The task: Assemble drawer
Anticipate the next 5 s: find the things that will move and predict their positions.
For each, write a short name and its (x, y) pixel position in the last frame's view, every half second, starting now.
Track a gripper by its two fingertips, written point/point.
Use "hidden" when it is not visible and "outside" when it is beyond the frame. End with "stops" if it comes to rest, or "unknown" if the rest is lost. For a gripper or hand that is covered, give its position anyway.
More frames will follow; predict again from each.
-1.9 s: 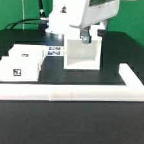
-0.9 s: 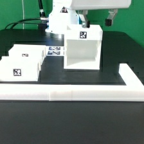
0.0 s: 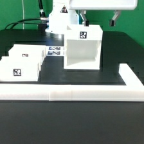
white drawer housing: (83, 47) (83, 47) (83, 47) (82, 47) (81, 47) (86, 53) (91, 61) (90, 60) (91, 58) (94, 58) (98, 57)
gripper: (88, 26)/(110, 26) (89, 30)/(110, 29) (91, 32)/(108, 32) (98, 32)/(100, 32) (99, 32)/(100, 32) (104, 38)/(105, 38) (110, 44)/(111, 43) (111, 43)/(113, 43) (110, 44)/(112, 44) (108, 44)/(110, 44) (109, 44)/(111, 44)

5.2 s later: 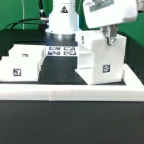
white drawer housing: (101, 57) (110, 60) (114, 63) stops
gripper: (110, 44)/(111, 44) (117, 49)/(117, 49) (121, 53)/(122, 53) (119, 53)/(124, 54) (116, 51)/(127, 51) (108, 38)/(124, 36) (88, 32)/(114, 29) (72, 33)/(100, 29) (45, 40)/(71, 36) (36, 46)/(61, 43) (29, 54)/(53, 52)

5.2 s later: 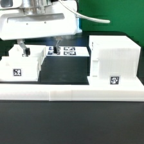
white drawer with knob: (19, 69) (19, 69) (19, 69) (19, 69) (19, 69) (20, 68) (22, 63) (33, 67) (46, 69) (55, 70) (56, 73)
gripper: (29, 54)/(53, 53) (28, 62)/(51, 60) (24, 70)/(47, 69) (28, 70)/(41, 70) (35, 70)/(37, 70) (35, 70)/(37, 70) (38, 63)/(40, 63) (44, 65)/(45, 64) (44, 66)/(45, 66) (53, 67)/(53, 66) (53, 70)/(53, 70)

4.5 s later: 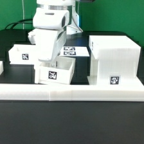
white drawer with knob: (55, 70) (56, 73) (59, 74) (49, 73) (54, 73) (64, 75) (73, 77) (75, 77) (75, 77) (75, 76) (77, 76)
gripper: (53, 67)/(53, 66) (53, 70)/(53, 70) (56, 71)/(56, 71) (45, 71)/(45, 70) (52, 70)/(53, 70) (60, 73)/(60, 72) (66, 75)/(66, 75) (67, 75)/(67, 74) (67, 75)/(67, 75) (67, 73)/(67, 73) (68, 73)/(68, 73)

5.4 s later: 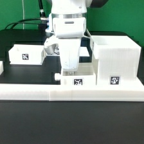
white drawer with knob: (78, 76) (77, 76) (76, 76) (74, 76) (73, 76) (78, 76) (78, 77) (78, 77) (76, 77) stops
gripper: (70, 75)/(70, 74) (70, 75)/(70, 75) (70, 75)/(70, 75) (67, 75)/(67, 75) (67, 75)/(67, 75) (71, 75)/(71, 74) (72, 75)/(72, 74) (71, 75)/(71, 74) stops

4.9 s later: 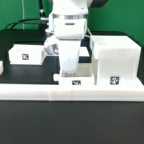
white drawer with knob: (76, 77) (78, 77) (79, 77) (84, 76) (84, 77) (84, 77) (84, 77) (84, 77) (85, 77) (89, 76) (93, 75)
gripper: (69, 75)/(69, 75) (71, 75)/(71, 75) (69, 75)/(69, 74) (74, 75)/(73, 74) (74, 75)/(74, 74) (75, 69)/(73, 61) (60, 65)/(59, 53) (57, 72)/(55, 59) (53, 78)/(53, 63) (70, 79)/(69, 65) (71, 80)/(72, 65)

